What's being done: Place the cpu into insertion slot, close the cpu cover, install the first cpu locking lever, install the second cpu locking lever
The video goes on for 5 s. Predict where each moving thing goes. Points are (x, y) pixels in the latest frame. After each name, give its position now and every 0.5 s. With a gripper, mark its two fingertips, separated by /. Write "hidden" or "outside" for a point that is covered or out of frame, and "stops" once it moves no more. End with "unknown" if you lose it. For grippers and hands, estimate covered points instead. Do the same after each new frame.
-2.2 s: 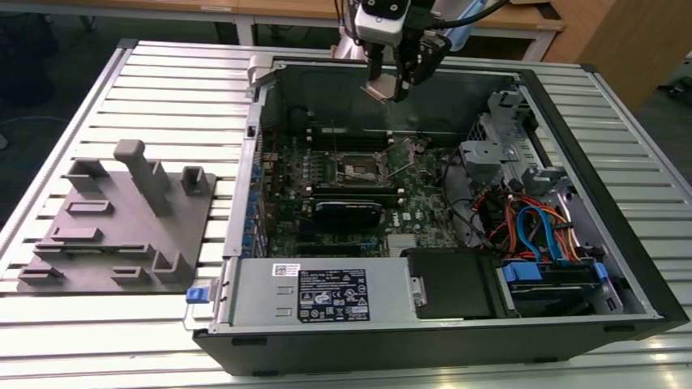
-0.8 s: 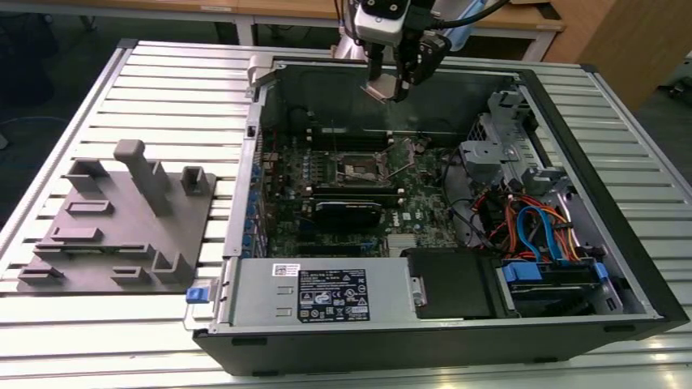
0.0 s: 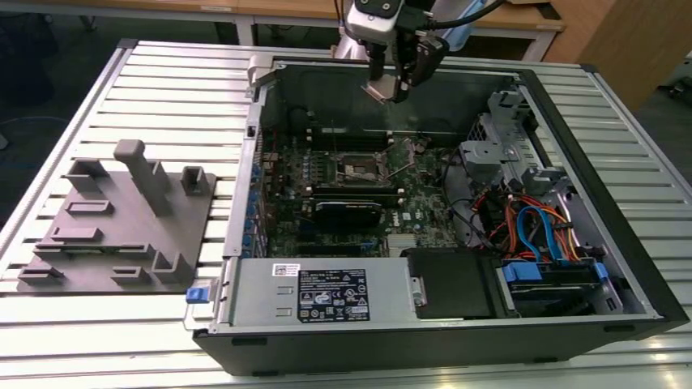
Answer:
square silver CPU: (384, 89) (384, 89) (384, 90) (383, 90) (382, 91) (381, 92) (380, 93) (379, 95) (377, 97) stops
gripper: (395, 112)/(374, 94) (395, 113)/(376, 94) (394, 114)/(377, 94) (394, 114)/(377, 94) (393, 115)/(376, 95) (390, 117)/(374, 96) (389, 119)/(375, 98) (386, 121)/(373, 100) (384, 123)/(373, 102) (382, 126)/(372, 104) (381, 128)/(373, 107)

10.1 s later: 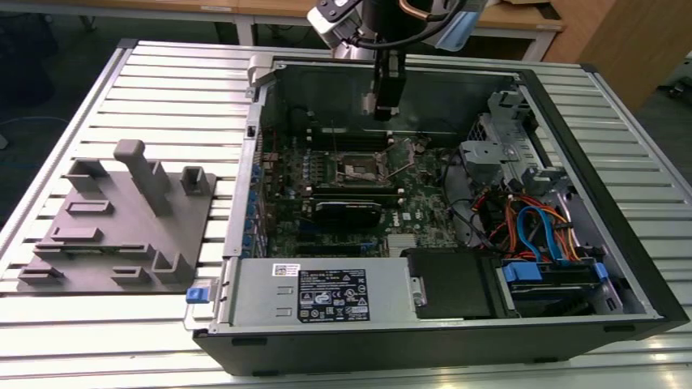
square silver CPU: (381, 104) (381, 104) (381, 104) (381, 104) (381, 104) (380, 106) (378, 110) (377, 115) (376, 119) stops
gripper: (379, 130)/(378, 108) (379, 130)/(378, 109) (379, 130)/(378, 109) (378, 130)/(379, 109) (378, 130)/(379, 109) (378, 131)/(378, 109) (378, 135)/(375, 114) (378, 140)/(374, 118) (377, 144)/(373, 123) stops

